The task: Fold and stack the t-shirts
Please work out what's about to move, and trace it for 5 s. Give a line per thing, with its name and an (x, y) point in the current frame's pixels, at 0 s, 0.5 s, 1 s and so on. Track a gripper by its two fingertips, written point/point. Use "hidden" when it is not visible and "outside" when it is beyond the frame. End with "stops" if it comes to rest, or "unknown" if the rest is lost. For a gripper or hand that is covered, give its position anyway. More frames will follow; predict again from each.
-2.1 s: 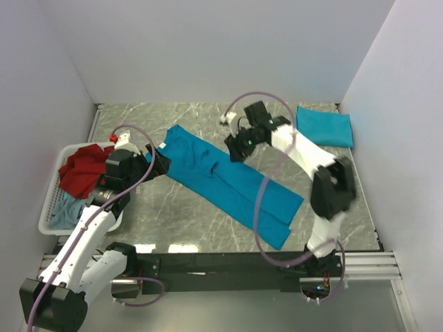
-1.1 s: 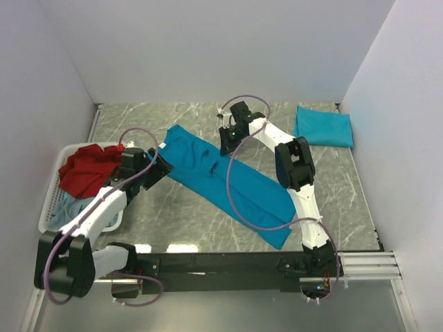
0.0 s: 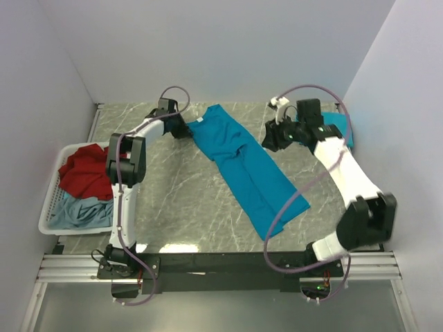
blue t-shirt: (247, 169) (237, 165) (237, 165) (237, 165) (237, 165) (237, 165) (237, 165) (237, 166) (235, 168) (231, 170) (230, 172)
robot's left gripper: (192, 135)/(193, 135) (172, 120)/(177, 116) (160, 99)/(177, 99) (247, 204)/(253, 220) (256, 218)/(261, 230) (256, 221)/(262, 235) (259, 221)/(263, 230) (256, 222)/(260, 230) (247, 232)/(247, 232) (242, 237)/(242, 237) (241, 240)/(241, 240)
robot's right gripper: (262, 145)/(269, 140) (251, 208)/(251, 198) (268, 180)/(271, 159) (297, 191)/(297, 176) (295, 193)/(295, 180) (295, 194)/(296, 181) (297, 196)/(296, 182) (296, 201)/(296, 187) (288, 219)/(283, 204) (283, 225)/(277, 211) (278, 218)/(277, 215)

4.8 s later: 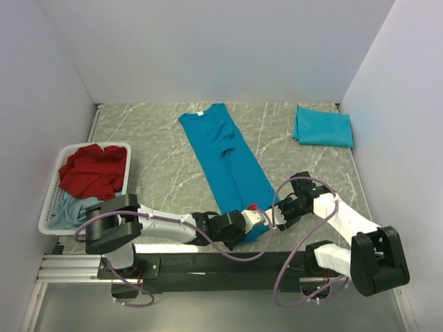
blue t-shirt: (230, 172) (230, 172) (228, 170) (225, 160) (224, 152) (225, 149) (224, 148) (223, 147) stops
robot's left gripper: (241, 240)/(241, 240) (242, 240)/(242, 240) (231, 233)/(231, 233) (225, 206)/(225, 206) (219, 167)/(219, 167) (210, 148)/(210, 148) (209, 149)/(209, 149) (206, 150)/(206, 150) (189, 130)/(204, 130) (194, 137)/(208, 144) (207, 171)/(219, 175)
robot's right gripper: (280, 221)/(276, 212) (278, 217)/(278, 217) (272, 211)/(272, 211) (263, 184)/(263, 184) (252, 153)/(252, 153) (240, 135)/(240, 135) (236, 134)/(236, 134) (236, 133)/(236, 133) (230, 131)/(236, 123) (243, 138)/(247, 127) (249, 152)/(253, 147)

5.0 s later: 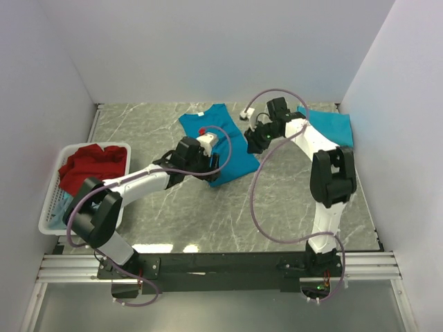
blue t-shirt: (221, 145) (221, 145) (221, 145) (221, 145) (221, 146) (225, 152) (234, 167) stops
robot's left gripper: (209, 170)/(220, 175) (207, 175)/(216, 173) (209, 180)/(217, 178) (209, 181)/(217, 179) (211, 185)/(215, 184) (215, 189)/(215, 189) (209, 209)/(217, 209) (206, 175)/(220, 186) (223, 206)/(228, 228) (219, 207)/(224, 227) (222, 205)/(225, 217)
robot's right gripper: (248, 152)/(251, 147) (252, 160)/(257, 158) (254, 160)/(259, 158) (255, 160)/(259, 159) (256, 163)/(257, 163) (261, 171)/(261, 171) (272, 194)/(272, 194) (271, 180)/(273, 175) (269, 217)/(264, 195) stops

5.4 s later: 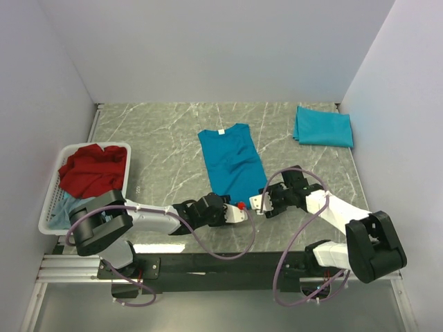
blue t-shirt: (236, 170) (236, 170) (235, 170) (235, 178) (237, 184) (236, 175) (234, 164) (234, 160) (233, 157) stops
robot's left gripper: (222, 201)/(224, 214) (222, 201)/(224, 212) (222, 209)/(222, 209) (224, 222)/(224, 222) (226, 221)/(226, 221) (216, 183)/(216, 183) (212, 147)/(212, 147) (212, 145)/(212, 145) (211, 140)/(211, 140) (211, 138)/(211, 138) (204, 130)/(211, 137)
robot's right gripper: (267, 207)/(264, 194) (265, 202)/(263, 194) (264, 200)/(264, 200) (267, 210)/(267, 210) (270, 217)/(270, 217) (257, 179)/(257, 179) (246, 142)/(246, 142) (247, 140)/(247, 140) (247, 134)/(247, 134) (247, 132)/(247, 132) (246, 131)/(250, 126)

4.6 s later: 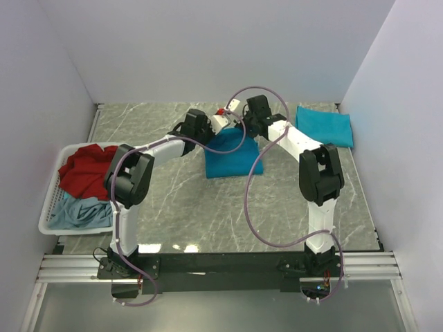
blue t-shirt: (233, 154) (233, 154) (233, 154) (234, 156) (238, 154) (257, 143) (277, 135) (298, 128) (307, 125) (311, 123) (315, 122)
robot's left gripper: (211, 136)/(211, 136) (200, 124)/(211, 134) (202, 117)/(217, 123) (225, 165)/(234, 166) (225, 166)/(234, 167) (205, 152)/(221, 156) (168, 159)/(187, 166) stops
robot's right gripper: (246, 131)/(246, 131) (246, 130)/(252, 124) (254, 131)/(267, 128) (248, 148)/(261, 150) (241, 153)/(249, 155) (254, 145)/(254, 145) (286, 127)/(286, 127) (304, 113)/(304, 113) (311, 107)/(311, 107) (317, 103)/(317, 103) (320, 101)/(320, 101)

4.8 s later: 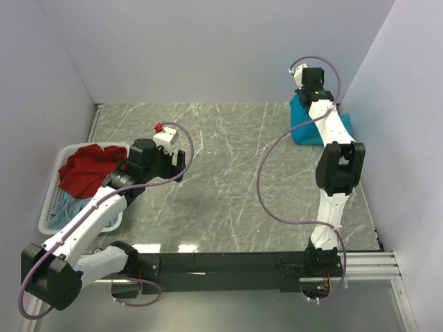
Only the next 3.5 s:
blue t-shirt: (314, 122) (318, 122) (322, 121) (324, 122) (327, 124) stops
robot's right gripper: (319, 102)/(319, 102) (322, 99)/(322, 99) (332, 104)/(332, 104) (335, 108)/(335, 108) (335, 114)/(349, 107) (321, 119)/(336, 113) (307, 122)/(312, 121) (309, 139)/(311, 138)

